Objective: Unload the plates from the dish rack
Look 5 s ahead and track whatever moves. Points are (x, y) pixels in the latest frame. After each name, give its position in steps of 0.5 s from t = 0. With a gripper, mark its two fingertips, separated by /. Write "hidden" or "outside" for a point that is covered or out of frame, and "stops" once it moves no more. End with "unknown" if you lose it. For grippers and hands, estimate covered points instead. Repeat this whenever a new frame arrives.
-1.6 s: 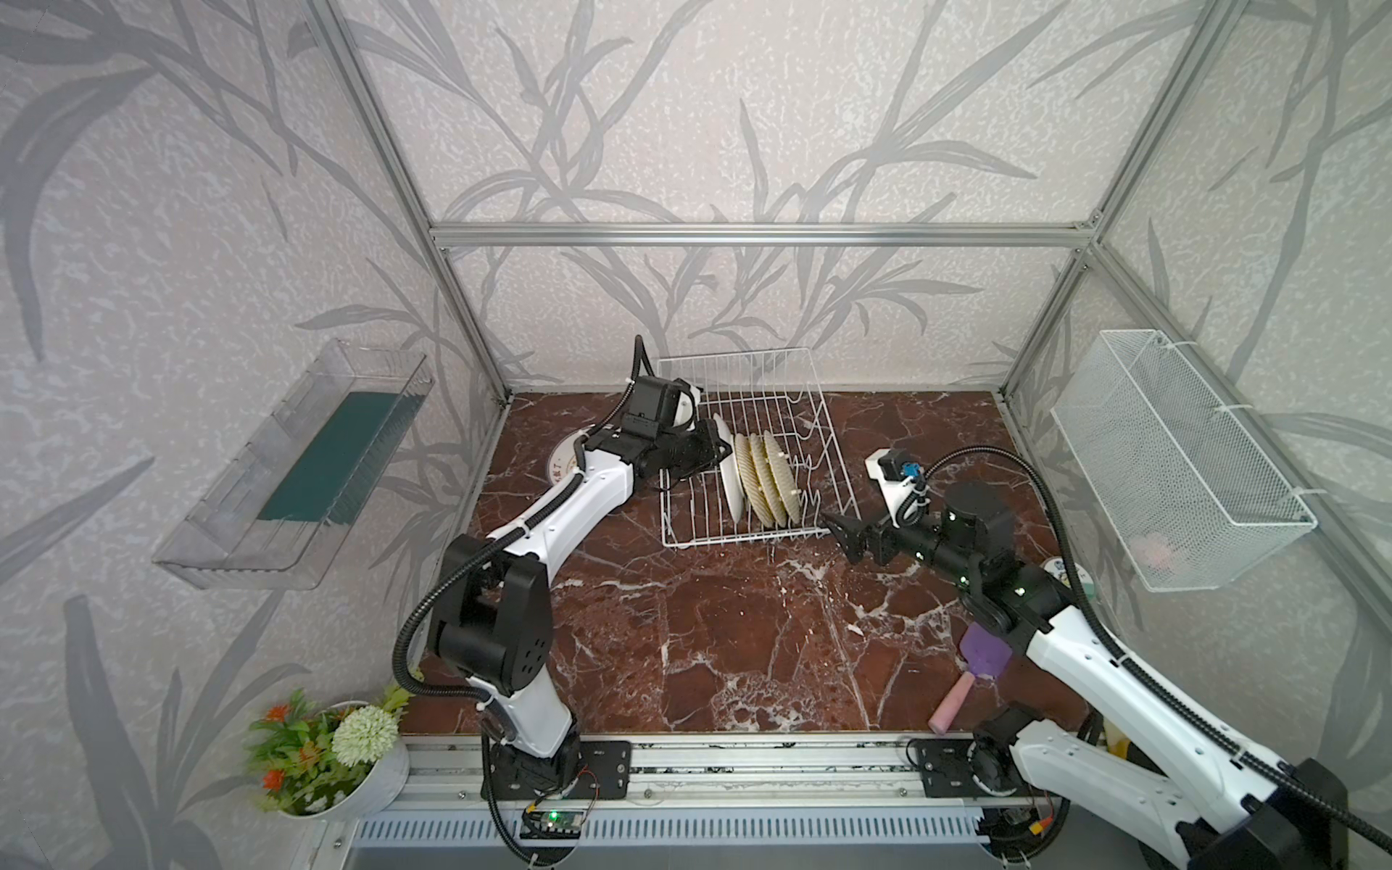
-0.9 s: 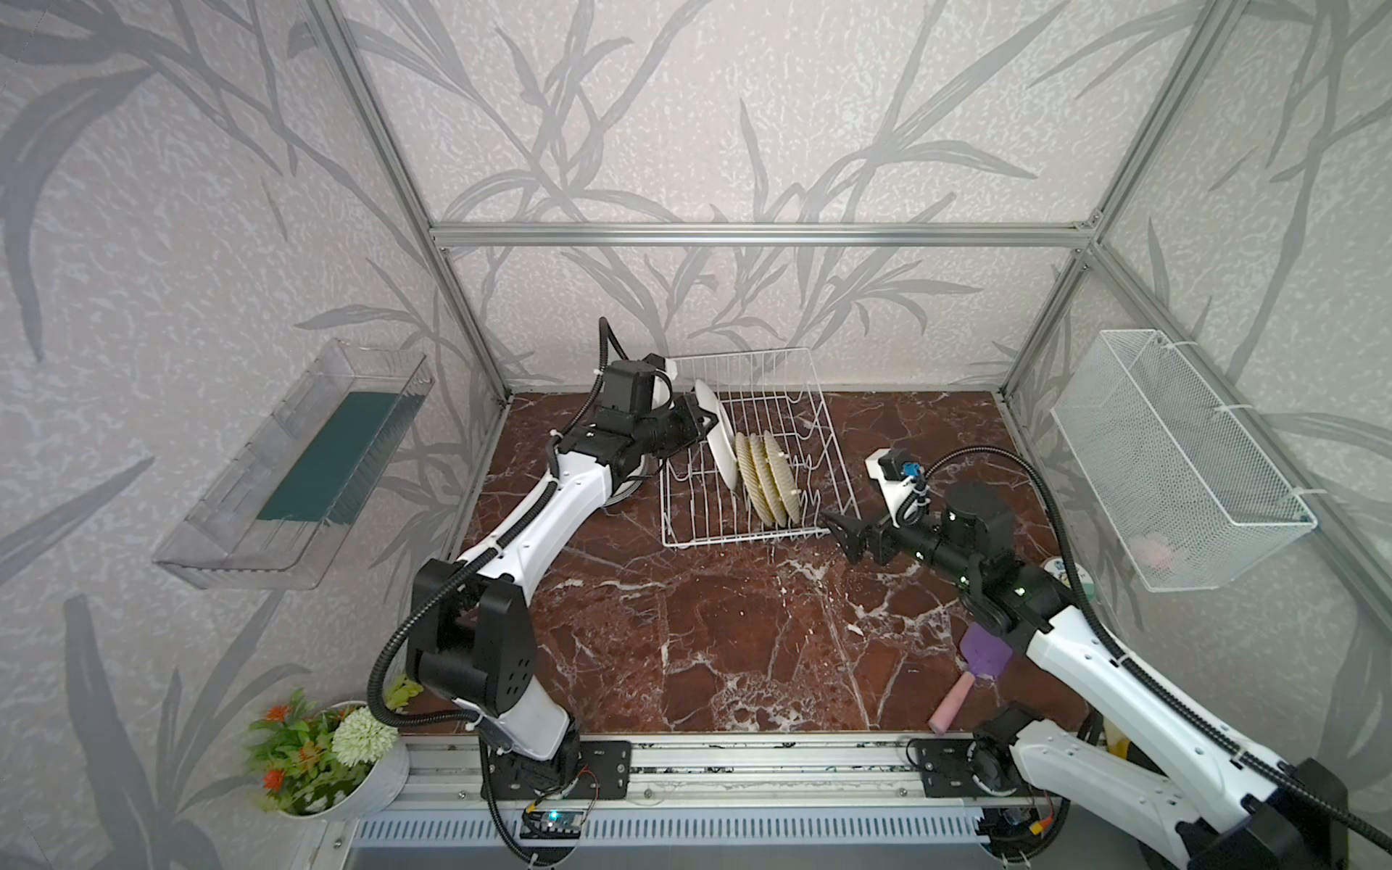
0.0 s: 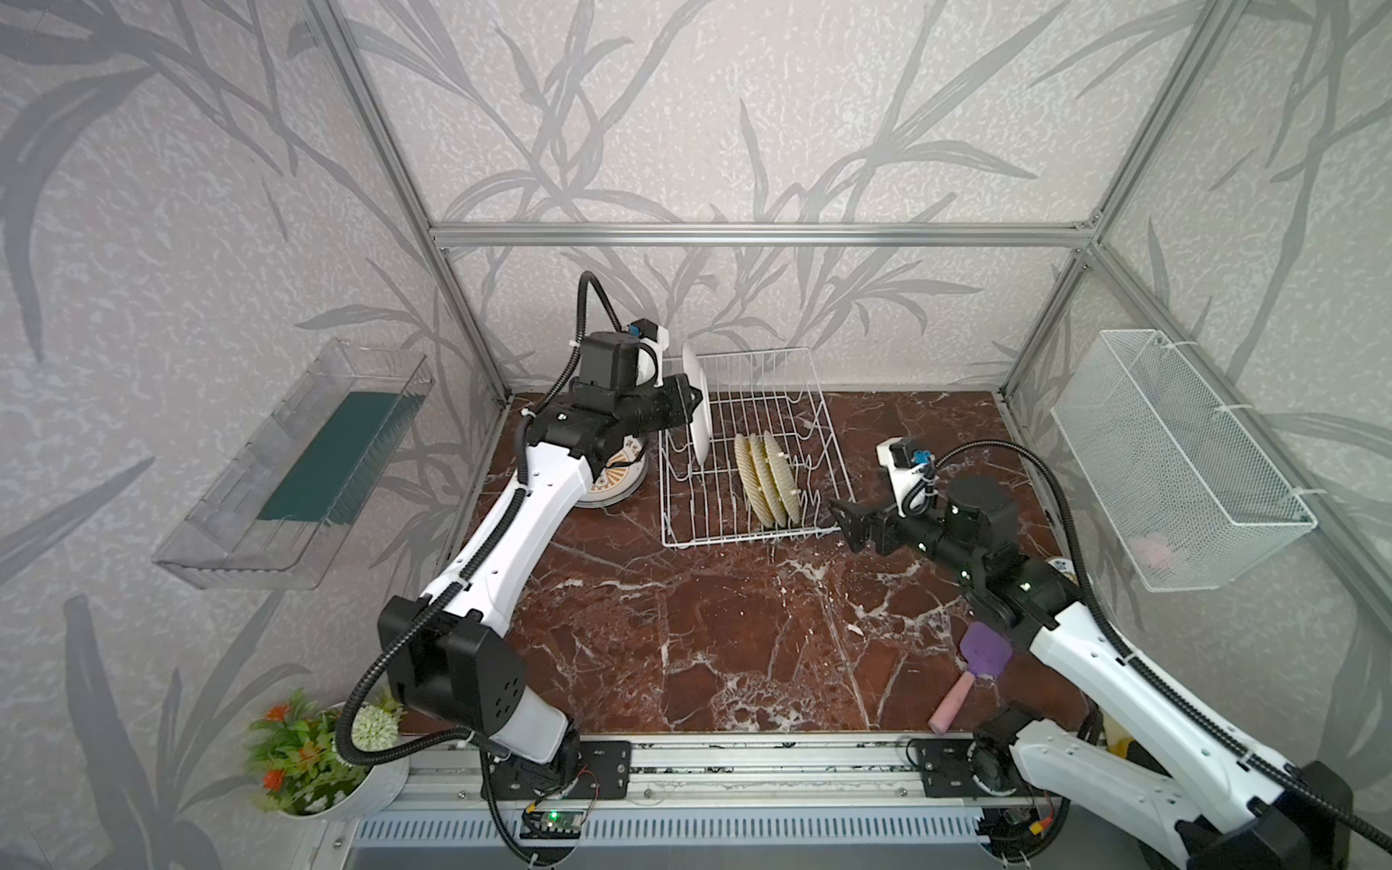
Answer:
white plate with orange sunburst pattern: (696, 405) (733, 407) (767, 410) (777, 417) (780, 425) (780, 433) (779, 441) (779, 443) (801, 433) (805, 446) (798, 452)
left gripper: (703, 398)/(698, 391) (731, 419)/(724, 412) (756, 438)/(747, 432) (761, 447)/(755, 439) (761, 454)/(755, 445) (762, 462)/(755, 452) (763, 471)/(756, 461) (765, 479)/(754, 464) (752, 489)/(733, 468) (752, 455)/(734, 442) (753, 446)/(741, 438)
right gripper: (831, 502)/(853, 544) (839, 453)/(860, 491) (847, 408)/(864, 443) (846, 392)/(853, 426) (824, 393)/(842, 425) (815, 402)/(834, 427) (817, 419)/(830, 434) (819, 428)/(827, 436) (843, 418)/(847, 425) stops

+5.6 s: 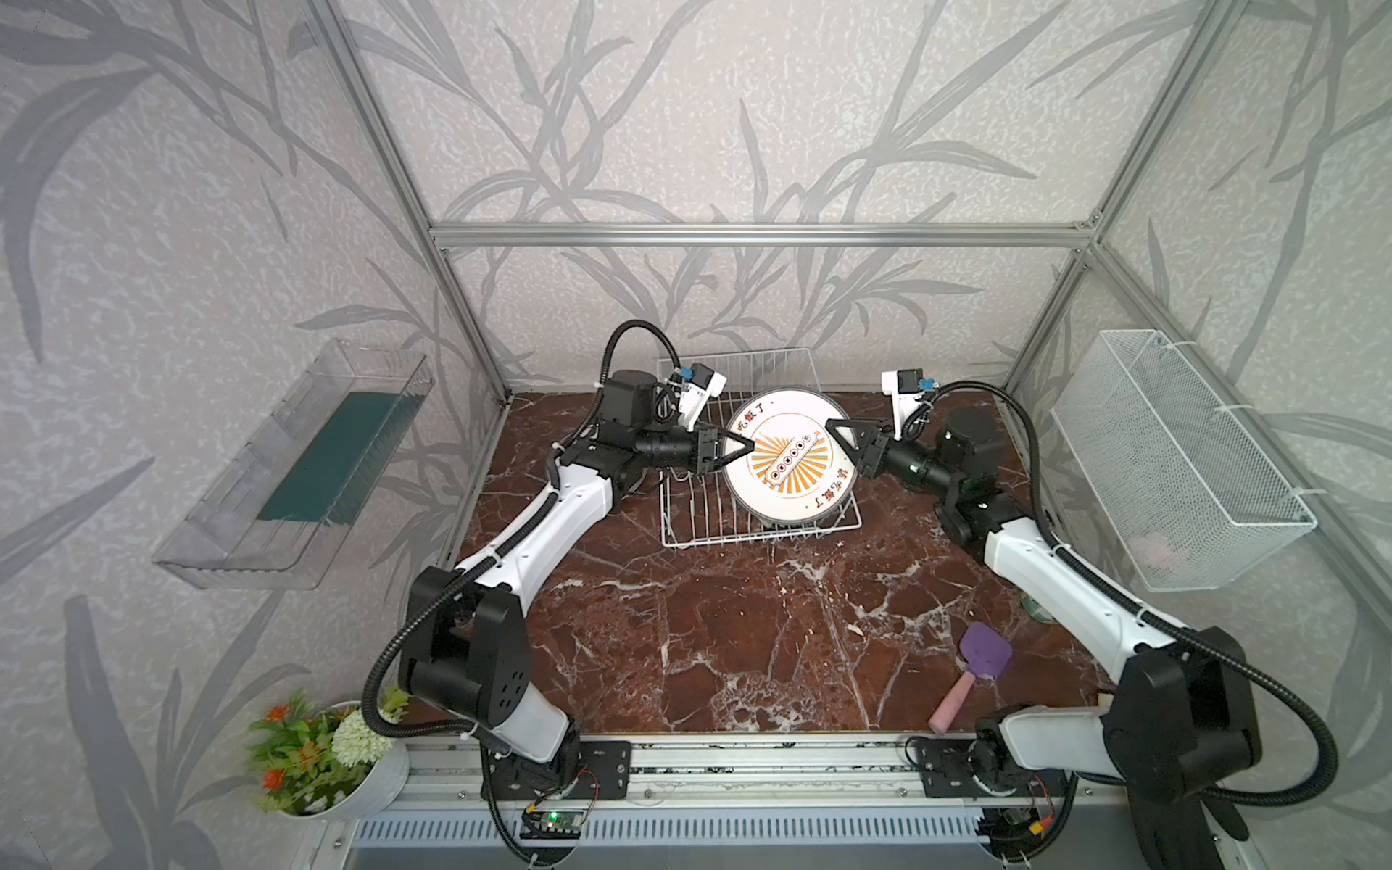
white plate with orange sunburst pattern: (787, 455) (768, 437) (695, 412) (600, 422) (583, 444) (587, 452) (592, 453) stops
left gripper: (755, 446)/(750, 442) (732, 434)/(728, 430) (665, 422)/(660, 417) (580, 445)/(572, 435) (570, 463)/(563, 452) (571, 472)/(564, 461) (574, 472)/(568, 461) (576, 469)/(566, 456) (582, 462)/(562, 442) stops
right gripper: (827, 422)/(831, 431) (839, 429)/(853, 467) (849, 467)/(870, 509) (834, 515)/(862, 555) stops

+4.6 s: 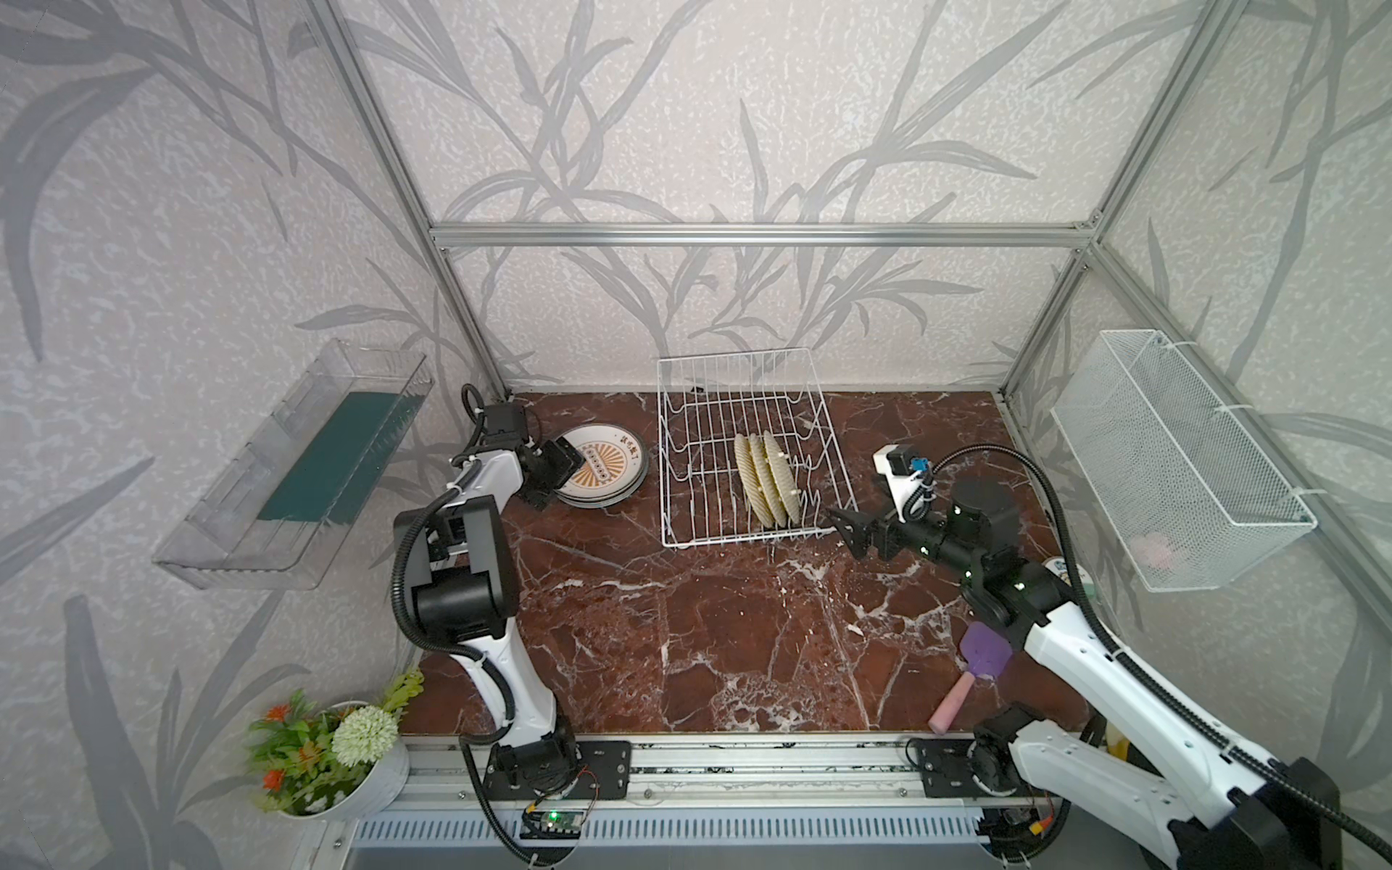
left gripper: (585, 461)/(563, 439) (585, 459)/(563, 435) (634, 458)/(621, 430) (683, 457)/(679, 424) (717, 467)/(715, 435) (744, 472)/(735, 446) stops

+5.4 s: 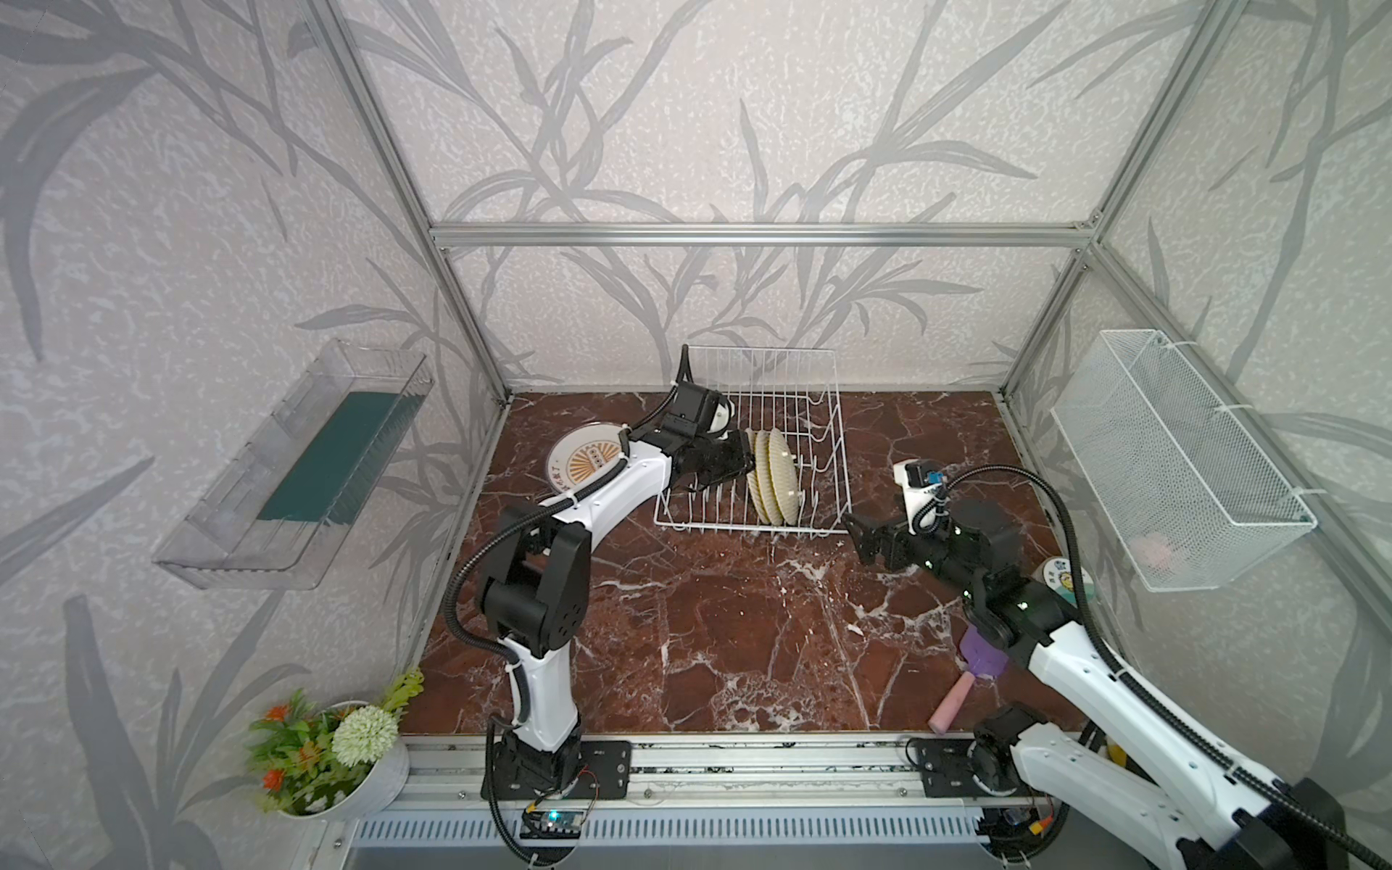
yellow woven-pattern plate: (753, 476) (751, 480) (752, 476) (753, 470) (751, 463) (745, 456) (733, 447) (716, 427) (721, 411) (753, 417) (766, 433)
left gripper: (755, 463)/(748, 452) (753, 467)/(748, 456) (754, 465)/(750, 455) (755, 457)/(750, 449) (754, 450)/(749, 441) (748, 443)/(744, 434) (737, 437)/(733, 429) (722, 422)/(718, 413) (722, 421)/(715, 414) (741, 447)/(733, 438) (750, 463)/(743, 455)
right gripper: (842, 515)/(866, 559) (843, 512)/(866, 557) (844, 511)/(866, 557) (844, 511)/(866, 557) (844, 511)/(866, 557) (844, 511)/(866, 557) (843, 509)/(865, 555) (842, 503)/(864, 547) (850, 455)/(862, 497) (864, 405)/(860, 444) (826, 390)/(848, 422)

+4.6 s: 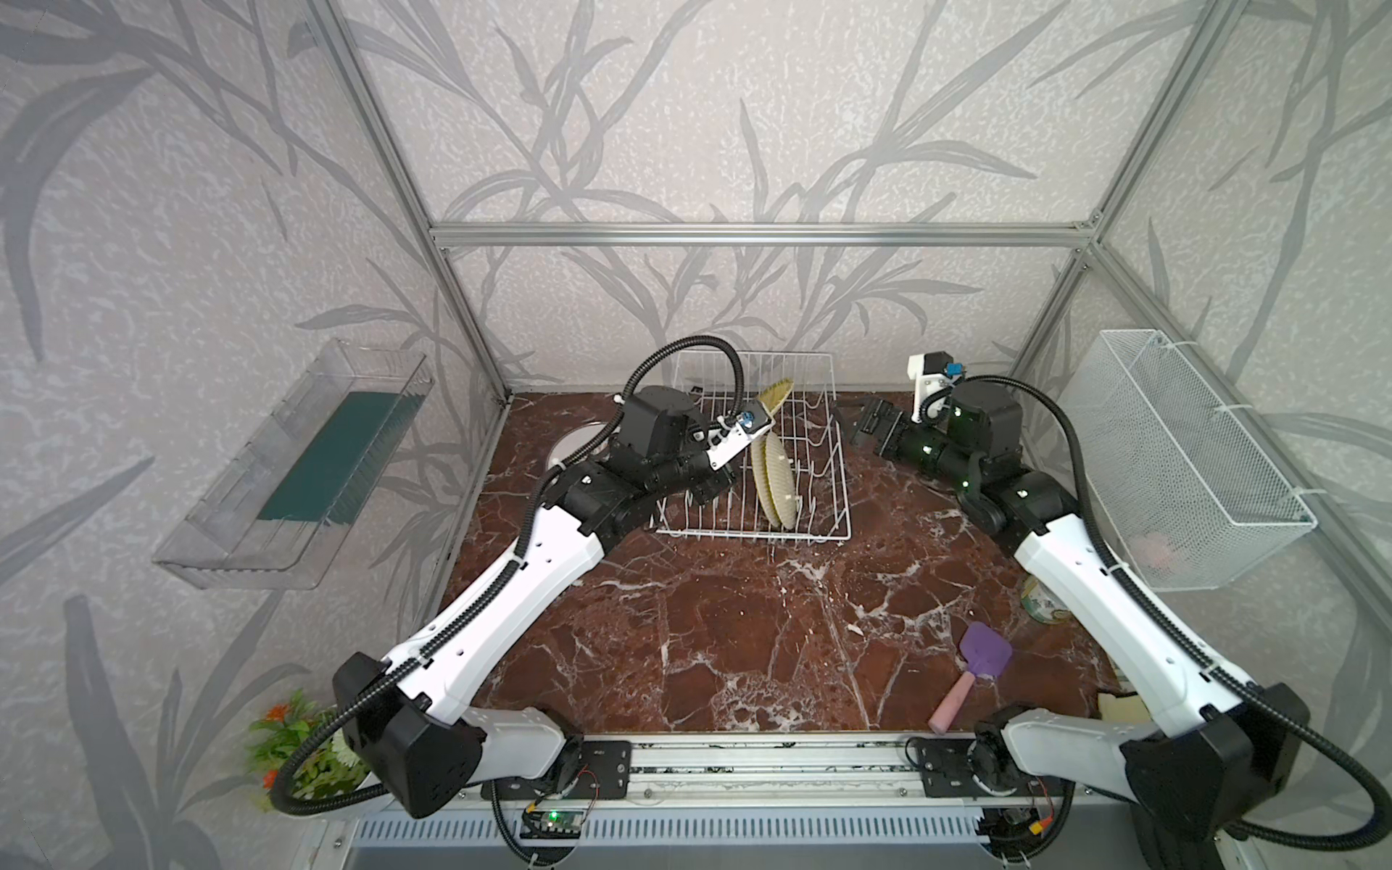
yellow woven-pattern plate: (757, 418) (768, 435) (768, 433) (768, 436) (768, 439) (773, 440) (799, 432) (805, 436) (795, 439) (784, 440) (776, 442)
left gripper: (744, 450)/(735, 442) (750, 465)/(744, 457) (753, 468)/(746, 457) (755, 472)/(747, 460) (757, 475)/(748, 463) (757, 482)/(745, 468) (748, 499)/(730, 478) (725, 462)/(713, 441) (730, 450)/(721, 434) (743, 448)/(737, 437) (749, 445)/(745, 439)
right gripper: (866, 398)/(859, 437) (820, 389)/(846, 420) (800, 413)/(827, 439) (803, 419)/(822, 439) (805, 426)/(817, 438) (812, 429)/(818, 436) (839, 421)/(843, 428) (844, 420)/(848, 426) (834, 420)/(838, 427) (821, 421)/(825, 428) (811, 423)/(817, 431)

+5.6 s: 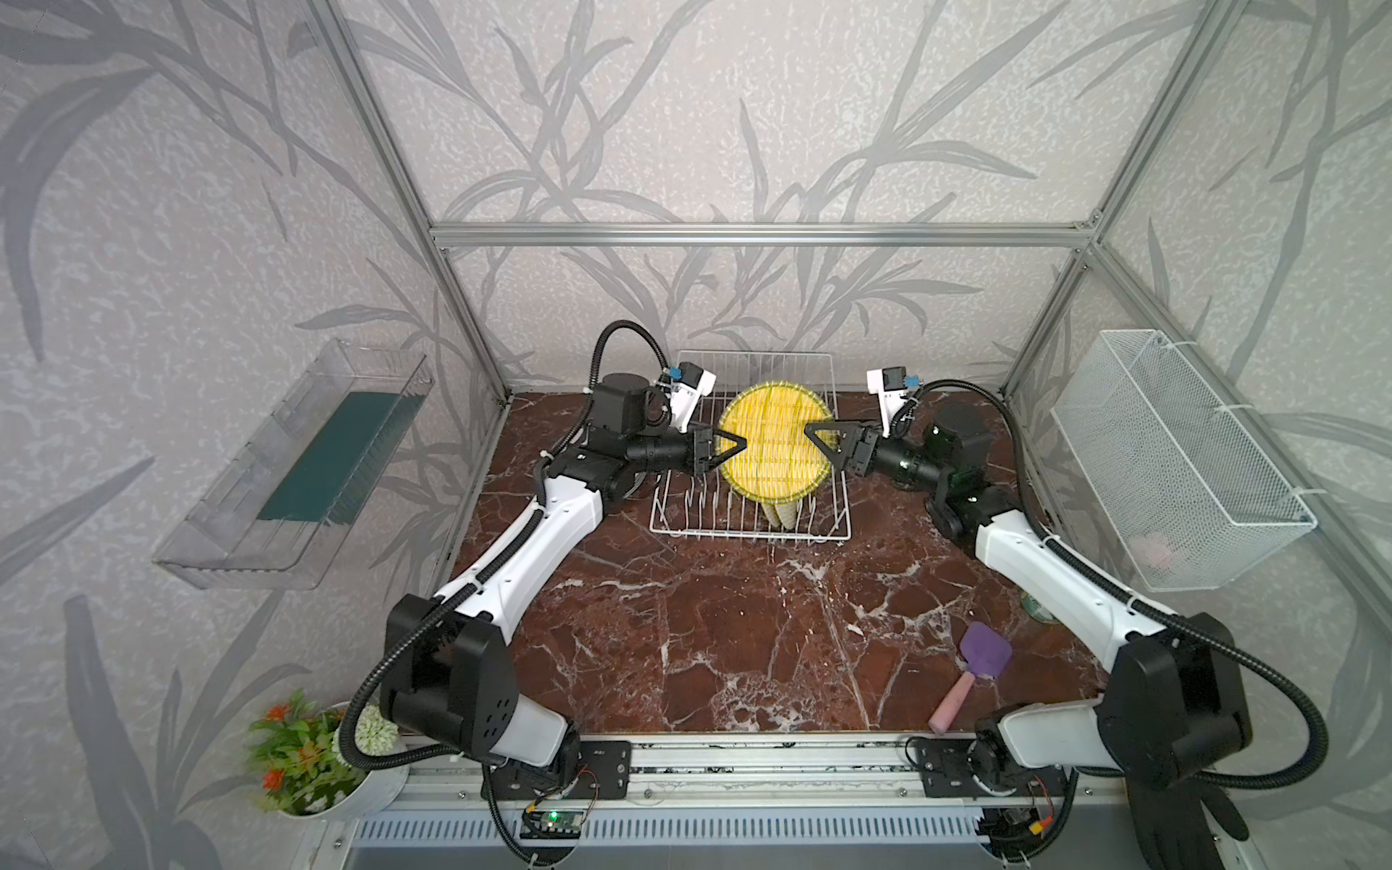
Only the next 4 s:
yellow woven-pattern plate: (774, 442) (686, 405) (611, 399) (569, 433) (577, 441) (578, 440) (572, 483) (578, 549) (594, 576)
left gripper: (746, 444)/(744, 439) (664, 419)/(660, 414) (597, 420)/(589, 413) (559, 454)/(551, 443) (562, 460)/(553, 449) (562, 459)/(553, 448) (557, 500)/(546, 489) (564, 559)/(553, 548) (573, 587)/(562, 576)
right gripper: (803, 426)/(813, 439) (811, 447)/(832, 477) (809, 465)/(840, 505) (796, 477)/(830, 514) (794, 479)/(829, 518) (794, 483)/(829, 520) (795, 488)/(830, 526) (798, 496)/(832, 535) (800, 500)/(833, 539)

